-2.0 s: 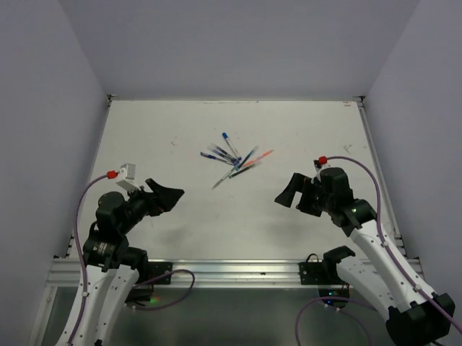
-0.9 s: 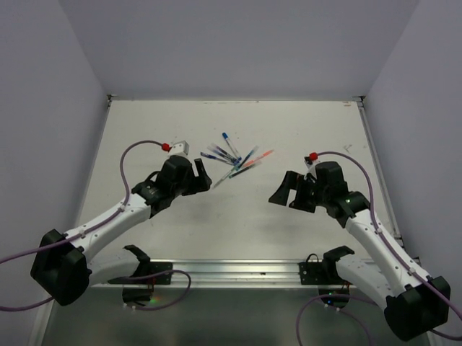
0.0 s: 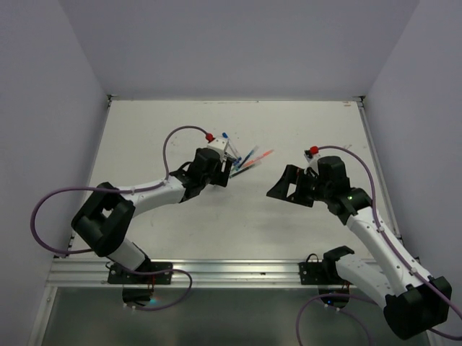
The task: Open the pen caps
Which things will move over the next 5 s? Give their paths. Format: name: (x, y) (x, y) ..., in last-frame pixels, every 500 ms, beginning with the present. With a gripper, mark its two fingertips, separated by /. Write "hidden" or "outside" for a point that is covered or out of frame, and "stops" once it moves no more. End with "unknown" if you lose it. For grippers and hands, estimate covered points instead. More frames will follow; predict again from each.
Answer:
clear pen with green ink: (225, 177) (225, 177) (225, 177) (219, 173) (222, 186) (224, 175) (227, 189) (229, 193) (231, 191) stops
clear cap of green pen: (216, 185) hidden hidden hidden (216, 197) (218, 185) (219, 203) (221, 206) hidden hidden hidden
dark purple pen: (224, 153) (224, 153) (224, 153) (219, 147) stops
ballpoint pen with blue grip: hidden (217, 159) (217, 159) (194, 149) (144, 132) stops
blue pen with clear cap: (221, 155) hidden (221, 155) (200, 142) (165, 123) stops
robot's left gripper: (208, 168)/(227, 174) (213, 172)/(230, 178) (213, 179)/(224, 183) (215, 182)/(216, 182) (214, 200)/(214, 200) (215, 190)/(215, 190) (220, 200)/(220, 200) (224, 201)/(224, 201) (224, 201)/(226, 203) (218, 200)/(229, 207) (226, 202)/(229, 205)
robot's right gripper: (268, 193)/(286, 198) (269, 191)/(287, 196) (270, 192)/(288, 197) (270, 192)/(289, 197) (271, 194)/(290, 200) (268, 193)/(286, 198) (242, 192)/(254, 194) (228, 192)/(237, 193) (225, 191)/(226, 191) stops

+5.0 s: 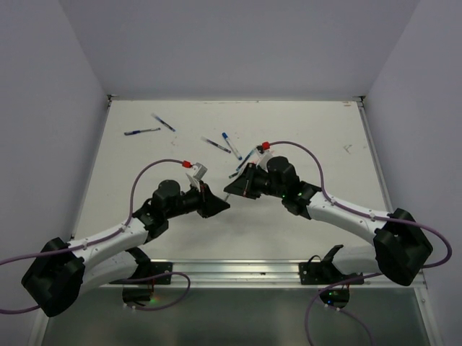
clear pen with green ink: (231, 190) (230, 185) (262, 157) (300, 188) (307, 198) (305, 200) (298, 201) (294, 201) (297, 201) stops
clear cap of green pen: hidden hidden hidden hidden hidden hidden (196, 212) (214, 199) (229, 192) (236, 190) hidden
robot's left gripper: (228, 203)/(229, 204) (227, 199)/(227, 199) (216, 202)/(216, 202) (187, 207)/(188, 207) (183, 215)/(183, 215) (188, 211)/(189, 211) (191, 210)/(195, 208) (188, 211)/(195, 208) (186, 212)/(194, 208) (184, 213)/(190, 211) (184, 212)/(190, 210)
robot's right gripper: (225, 189)/(227, 189) (227, 182)/(228, 182) (260, 151)/(261, 152) (301, 190)/(303, 191) (308, 199)/(310, 199) (304, 201)/(306, 201) (298, 203)/(305, 203) (284, 191)/(301, 190) (254, 190)/(261, 189) (243, 185)/(243, 185) (224, 195)/(224, 195)

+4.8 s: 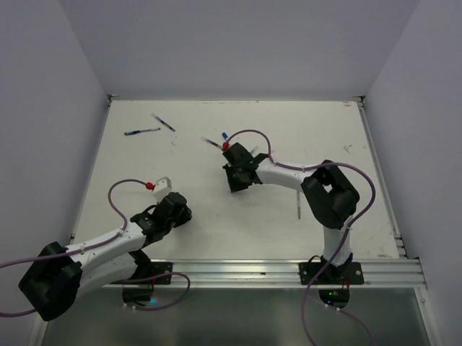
clear cap of green pen: hidden (214, 220) (208, 244) (195, 255) (190, 254) (189, 254) (188, 254) hidden hidden hidden hidden
robot's left gripper: (183, 213)/(189, 210) (191, 215)/(196, 213) (190, 213)/(192, 212) (186, 213)/(190, 211) (183, 215)/(187, 213) (180, 225)/(184, 224) (185, 243)/(192, 242) (186, 250)/(194, 250) (191, 253)/(192, 253) (192, 243)/(193, 242) (179, 231)/(183, 229)
robot's right gripper: (232, 190)/(232, 190) (229, 189)/(230, 189) (220, 252)/(220, 252) (198, 251)/(198, 251) (202, 243)/(204, 242) (225, 223)/(242, 215) (238, 227)/(255, 219) (246, 228)/(262, 220) (253, 228)/(269, 220) (250, 226)/(269, 218) (250, 200)/(270, 196)

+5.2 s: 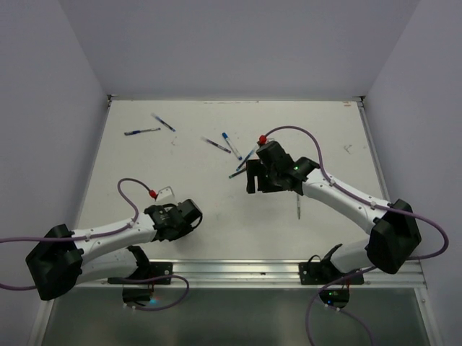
dark purple pen: (217, 145) (217, 145) (217, 145) (217, 145) (217, 145) (217, 145) (218, 148) (221, 158) (234, 174) (246, 195) (246, 197)
clear cap of purple pen: (205, 139) (205, 139) (205, 139) (205, 139) (205, 139) (205, 139) (208, 141) (213, 149) (226, 162) (237, 180) hidden
robot's left gripper: (177, 231)/(186, 227) (170, 228)/(194, 217) (193, 182)/(219, 177) (184, 188)/(208, 183) (179, 204)/(202, 198) (178, 206)/(200, 200) (176, 208)/(198, 201) (177, 208)/(198, 200) (192, 188)/(213, 181) (218, 180)/(238, 176) (228, 181)/(244, 177)
robot's right gripper: (248, 189)/(268, 187) (249, 181)/(268, 180) (243, 167)/(264, 166) (227, 151)/(242, 147) (216, 143)/(227, 140) (214, 150)/(225, 145) (215, 152)/(220, 149) (218, 156)/(219, 156) (236, 181)/(238, 180) (249, 200)/(250, 199) (249, 201)/(250, 200)

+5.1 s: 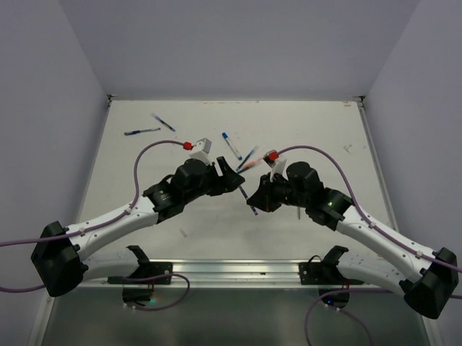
dark purple pen: (246, 197) (246, 197) (247, 198) (246, 198) (245, 197) (244, 200) (256, 204) (281, 197) (288, 199) (288, 202) (288, 203)
robot's left gripper: (228, 182)/(243, 179) (234, 179)/(245, 176) (238, 183)/(245, 180) (241, 181)/(242, 181) (240, 180)/(240, 180) (236, 171)/(236, 171) (207, 140)/(207, 140) (199, 188)/(199, 188) (197, 200)/(197, 200) (194, 209)/(194, 209) (189, 221)/(189, 221)
robot's right gripper: (248, 201)/(249, 200) (246, 202)/(247, 202) (248, 203)/(249, 202) (247, 203)/(249, 202) (242, 203)/(243, 202) (239, 197)/(240, 197) (250, 211)/(251, 211) (282, 201)/(284, 201) (288, 205)/(289, 205) (286, 205)/(290, 205) (283, 204)/(291, 203)

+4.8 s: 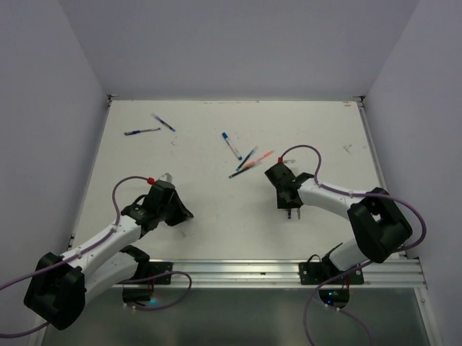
robot's left gripper: (191, 216)/(191, 216) (189, 222)/(189, 222) (184, 224)/(188, 222) (180, 207)/(189, 202) (184, 193)/(195, 188) (215, 152)/(224, 148) (213, 157)/(222, 154) (165, 140)/(173, 135) (147, 128)/(149, 126) (149, 125)/(149, 125) (148, 130)/(148, 130)
robot's right gripper: (284, 205)/(291, 204) (280, 197)/(289, 197) (280, 194)/(289, 194) (276, 196)/(288, 195) (271, 191)/(287, 190) (273, 191)/(289, 190) (259, 184)/(275, 185) (259, 188)/(274, 189) (260, 192)/(275, 192) stops

